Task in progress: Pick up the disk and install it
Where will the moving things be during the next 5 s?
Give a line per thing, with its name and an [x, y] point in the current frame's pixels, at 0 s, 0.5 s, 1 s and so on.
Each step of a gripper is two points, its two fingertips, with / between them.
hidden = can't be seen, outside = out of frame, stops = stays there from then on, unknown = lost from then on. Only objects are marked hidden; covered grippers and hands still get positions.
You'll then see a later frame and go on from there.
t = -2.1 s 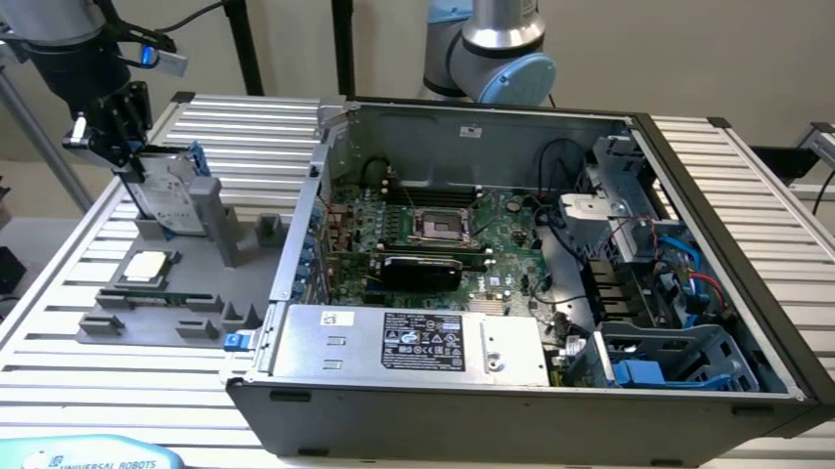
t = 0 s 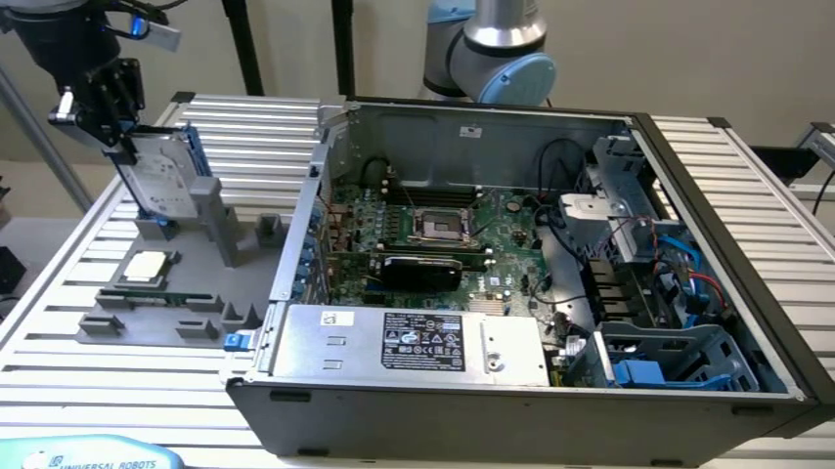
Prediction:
hard disk in blue caddy: [163, 175] [158, 160] [154, 145] [153, 130] [156, 113] [164, 95] [175, 78] [192, 61] [210, 51] [231, 44] [251, 38]
black two-finger gripper: [125, 163]/[130, 155] [118, 148]/[123, 140] [111, 132]/[117, 124] [107, 115]/[113, 107] [109, 96]/[114, 89] [118, 77]/[123, 70] [130, 58]/[135, 51] [146, 40]/[150, 33] [165, 27]/[169, 22] [186, 19]/[189, 14] [206, 10]/[209, 7]

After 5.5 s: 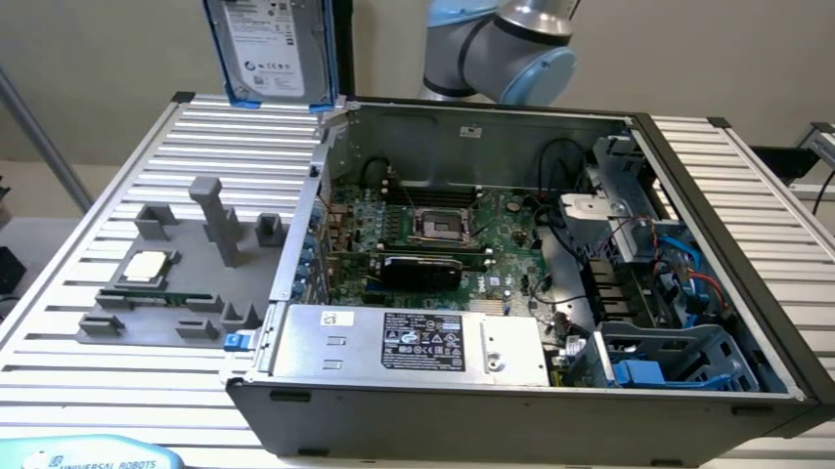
hard disk in blue caddy: [271, 31] [294, 35] [317, 38] [339, 42] [365, 47] [390, 53] [415, 59] [439, 66] [462, 73] [484, 83] [505, 93]
black two-finger gripper: [227, 1]/[230, 0] [251, 6]/[253, 3] [275, 10]/[277, 5] [299, 14]/[300, 8] [326, 20]/[327, 13] [353, 25]/[353, 18] [378, 32]/[378, 24] [401, 40]/[401, 31] [425, 48]/[425, 39] [444, 59]/[444, 49] [463, 70]/[462, 60]

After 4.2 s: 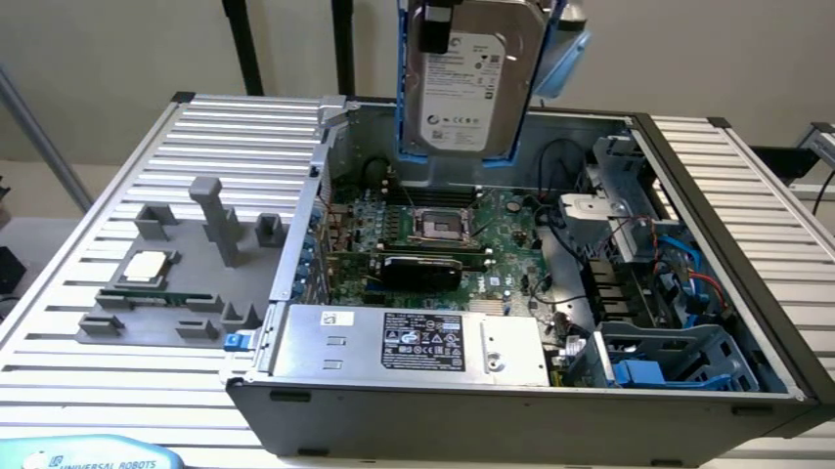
hard disk in blue caddy: [471, 77] [493, 87] [513, 98] [533, 111] [557, 124] [582, 138] [627, 164] [694, 203] [718, 222] [736, 234] [749, 242]
black two-finger gripper: [433, 52]/[433, 43] [452, 63]/[451, 53] [471, 76]/[469, 65] [491, 89]/[489, 79] [516, 105]/[513, 93] [540, 121]/[536, 108] [589, 150]/[584, 137] [666, 194]/[658, 180] [700, 214]/[691, 198] [730, 226]/[720, 211] [753, 235]/[742, 220]

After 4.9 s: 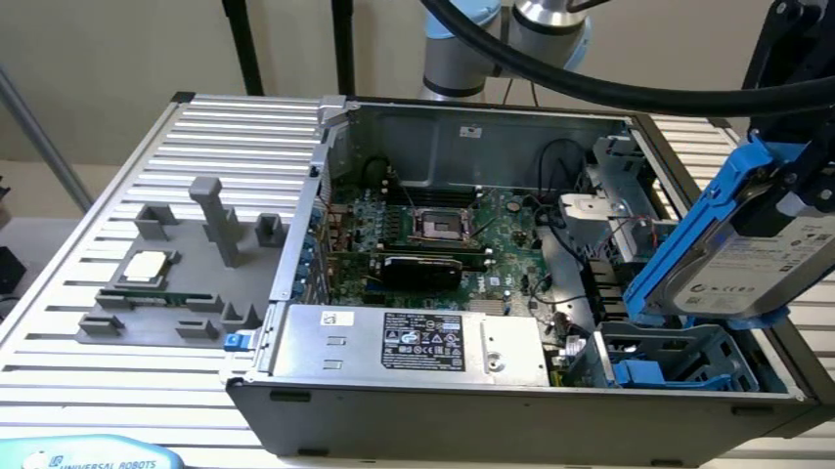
hard disk in blue caddy: [749, 242] [748, 242] [748, 242] [748, 242] [740, 252] [733, 263] [725, 275] [720, 283] [716, 288] [714, 292] [709, 298]
black two-finger gripper: [753, 234]/[742, 220] [752, 235]/[742, 221] [752, 235]/[742, 221] [751, 236]/[741, 221] [742, 245]/[732, 231] [734, 255]/[724, 241] [725, 266]/[716, 251] [719, 274]/[710, 260] [715, 280]/[706, 265] [713, 284]/[704, 269] [708, 289]/[700, 274]

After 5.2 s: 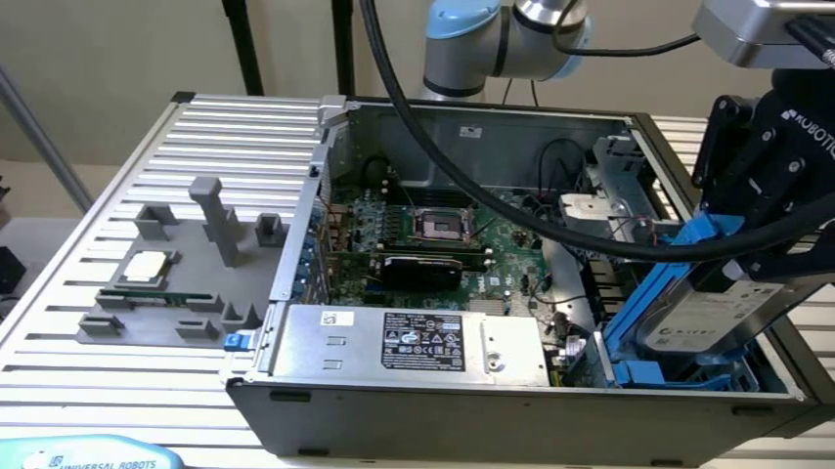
hard disk in blue caddy: [707, 301] [703, 307] [698, 313] [693, 319] [689, 326] [684, 332] [679, 339] [675, 345] [671, 352] [667, 357] [665, 361]
black two-finger gripper: [706, 290]/[698, 276] [700, 297]/[692, 283] [695, 304]/[687, 290] [689, 311]/[681, 297] [684, 318]/[676, 304] [677, 325]/[669, 310] [671, 332]/[664, 318] [665, 339]/[659, 324] [659, 345]/[653, 331] [653, 351]/[647, 336] [650, 355]/[644, 341]

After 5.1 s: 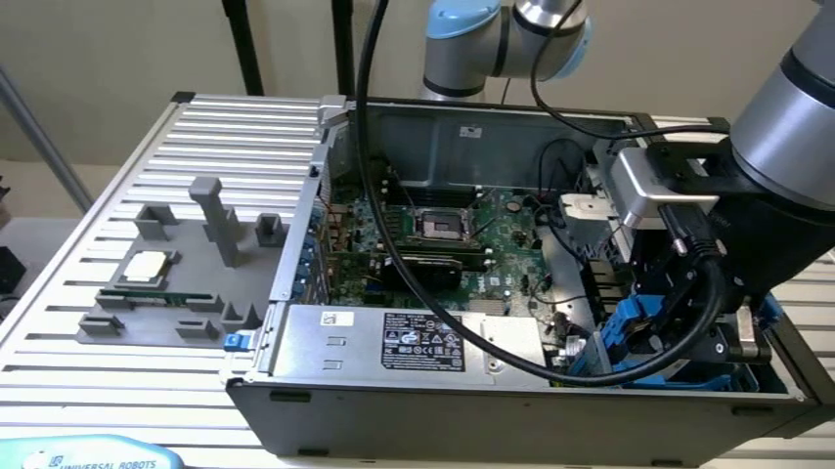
hard disk in blue caddy: [664, 362] [660, 370] [654, 382] stops
black two-finger gripper: [650, 356]/[643, 341] [649, 359]/[641, 339] [650, 363]/[639, 332] [658, 364]/[647, 331] [667, 365]/[656, 329] [671, 365]/[659, 328] [671, 364]/[659, 328] [673, 363]/[661, 326] [679, 351]/[666, 315] [688, 337]/[673, 300] [703, 323]/[687, 285]

